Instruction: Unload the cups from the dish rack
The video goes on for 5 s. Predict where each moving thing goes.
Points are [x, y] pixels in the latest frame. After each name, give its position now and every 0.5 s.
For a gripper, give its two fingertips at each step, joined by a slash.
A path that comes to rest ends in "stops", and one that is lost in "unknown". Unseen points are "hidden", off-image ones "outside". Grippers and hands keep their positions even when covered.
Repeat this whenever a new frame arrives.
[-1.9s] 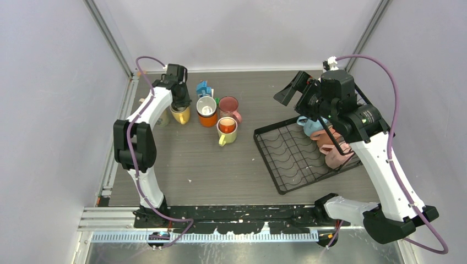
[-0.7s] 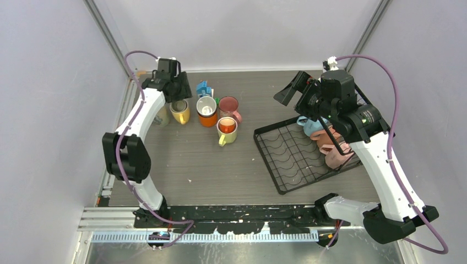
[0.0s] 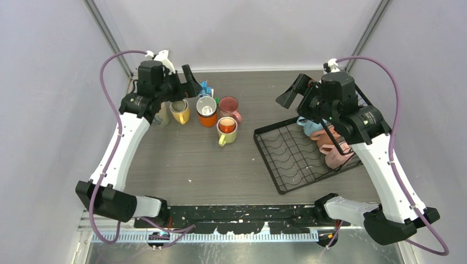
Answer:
robot's left gripper: [181, 92]/[201, 88] [221, 112]/[240, 116] [267, 134]/[283, 145] [295, 140]/[307, 153] [308, 143]/[316, 154] [315, 144]/[318, 153] [319, 144]/[322, 152] [323, 144]/[326, 152] [325, 148]/[327, 154] [326, 150]/[328, 156] [325, 153]/[326, 156]
robot's right gripper: [278, 100]/[298, 110] [296, 109]/[318, 120] [311, 113]/[334, 126] [325, 112]/[346, 126] [327, 116]/[347, 128] [326, 118]/[347, 129] [326, 117]/[347, 128] [325, 118]/[346, 129] stops

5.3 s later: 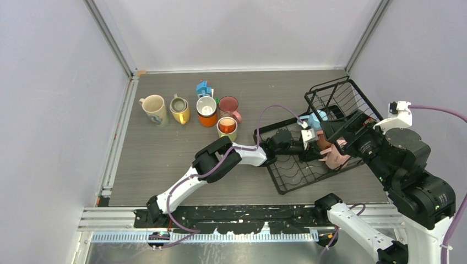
pale pink mug: [336, 156] [333, 157] [328, 157] [320, 156] [312, 155] [304, 154] [296, 153] [293, 154] [291, 155] [288, 157] [287, 157]
robot's left gripper: [323, 154]/[324, 157] [320, 155]/[320, 158] [313, 155]/[313, 158] [304, 155]/[305, 157] [295, 155]/[296, 157] [286, 156]/[287, 159] [281, 154]/[282, 156] [278, 154]/[280, 157] [276, 155]/[277, 158] stops
robot's right gripper: [322, 121]/[343, 131] [321, 122]/[342, 132] [320, 120]/[342, 131] [319, 121]/[341, 132] [318, 123]/[340, 133] [307, 126]/[331, 135] [299, 130]/[323, 138] [289, 136]/[313, 142] [285, 139]/[309, 145] [283, 143]/[306, 149] [282, 149]/[305, 154]

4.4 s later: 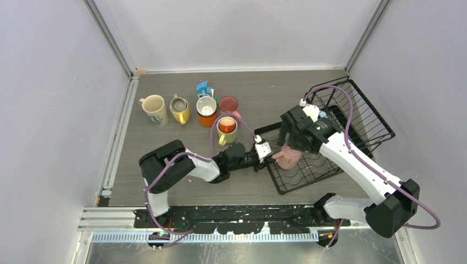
pale pink mug: [288, 157] [287, 157] [286, 157] [286, 158] [286, 158] [284, 151] [281, 141] [274, 130] [246, 115] [239, 112] [234, 108]
robot's left gripper: [274, 155]/[275, 158] [274, 155]/[275, 158] [274, 155]/[275, 159] [270, 148]/[277, 164] [266, 140]/[277, 159] [258, 129]/[272, 143] [248, 128]/[262, 138] [230, 120]/[242, 125] [225, 119]/[232, 128] [226, 116]/[232, 126] [230, 113]/[233, 121]
robot's right gripper: [284, 143]/[307, 149] [282, 148]/[305, 153] [280, 150]/[302, 155] [280, 150]/[302, 155] [280, 152]/[300, 157] [281, 151]/[301, 156] [283, 144]/[304, 148] [271, 121]/[292, 128] [242, 103]/[259, 114] [236, 102]/[251, 115] [231, 99]/[244, 113]

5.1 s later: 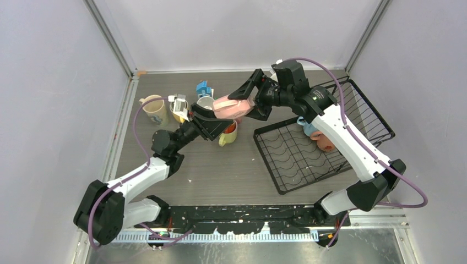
pale pink mug: [233, 107] [229, 106] [226, 108] [218, 112] [183, 127] [168, 141] [166, 142] [168, 136] [168, 134] stops
robot's left gripper: [230, 114]/[232, 119] [230, 114]/[230, 115] [227, 114]/[228, 115] [219, 118]/[219, 119] [186, 130]/[188, 129] [174, 140]/[176, 140] [172, 139]/[174, 139] [175, 134]/[176, 133] [174, 133]/[176, 132] [173, 132]/[177, 131] [169, 129]/[181, 123]
robot's right gripper: [230, 98]/[243, 113] [227, 97]/[238, 113] [228, 95]/[240, 112] [235, 94]/[249, 108] [245, 97]/[262, 109] [249, 99]/[265, 110] [253, 103]/[270, 114] [255, 105]/[272, 116] stops

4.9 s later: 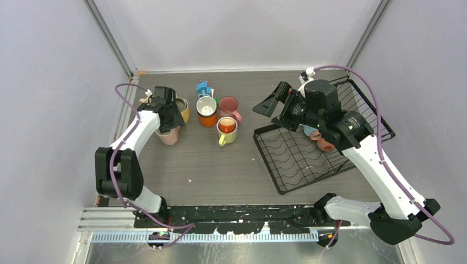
robot's left gripper: [170, 130]/[180, 125] [166, 124]/[186, 115] [199, 114]/[219, 117] [248, 120]/[264, 133] [288, 125]/[300, 139] [303, 133]/[310, 146] [311, 131]/[317, 143] [314, 133]/[319, 143] [317, 141]/[320, 148] [319, 137]/[323, 143] [321, 140]/[322, 142]
robot's right gripper: [255, 109]/[272, 119] [256, 109]/[274, 119] [265, 105]/[284, 115] [279, 103]/[297, 113] [296, 101]/[314, 111] [293, 103]/[311, 112] [289, 105]/[309, 113] [289, 107]/[309, 114] stops

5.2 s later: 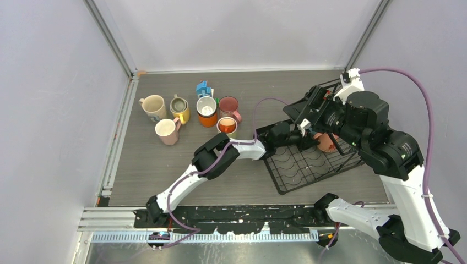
salmon orange mug: [326, 141] [318, 147] [303, 144] [277, 123] [254, 102] [242, 87] [244, 82] [242, 81] [243, 84] [241, 91] [212, 117]
robot's left gripper: [318, 141]/[320, 143] [309, 149]/[311, 151] [294, 147]/[296, 149] [279, 134]/[281, 136] [244, 111]/[246, 111] [232, 96]/[234, 95] [239, 93]/[240, 92] [238, 93]/[239, 92] [235, 100]/[241, 93] [192, 112]/[208, 111] [165, 119]/[184, 122]
robot's right gripper: [285, 108]/[306, 114] [284, 106]/[305, 113] [281, 104]/[303, 111] [282, 100]/[304, 108] [268, 91]/[286, 101] [251, 89]/[263, 100] [247, 83]/[253, 93] [246, 80]/[247, 84] [246, 81]/[246, 82] [241, 84]/[243, 85] [203, 112]/[205, 112]

